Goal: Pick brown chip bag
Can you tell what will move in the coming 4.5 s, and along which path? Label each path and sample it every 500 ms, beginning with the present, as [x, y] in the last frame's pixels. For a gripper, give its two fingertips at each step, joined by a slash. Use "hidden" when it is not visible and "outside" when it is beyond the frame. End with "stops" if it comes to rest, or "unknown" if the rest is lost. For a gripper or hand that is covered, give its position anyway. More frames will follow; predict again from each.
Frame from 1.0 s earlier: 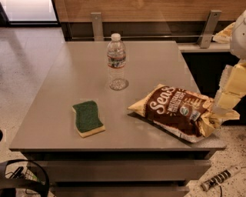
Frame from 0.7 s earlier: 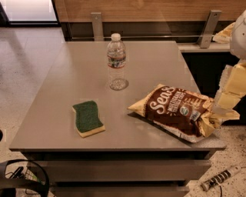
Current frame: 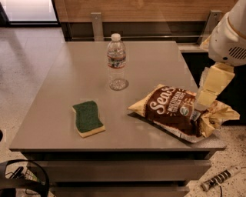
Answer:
brown chip bag: [183, 113] [183, 113] [183, 113] [183, 113] [182, 114] [181, 115] [181, 115] [181, 115] [182, 110] [195, 89]
robot gripper: [200, 109]/[201, 47] [186, 116]/[190, 62] [177, 130]/[184, 78] [171, 137]/[179, 90] [169, 134]/[176, 99] [168, 130]/[175, 105] [168, 128]/[175, 107] [168, 127]/[174, 109] [171, 118]/[177, 104] [186, 99]/[191, 85]

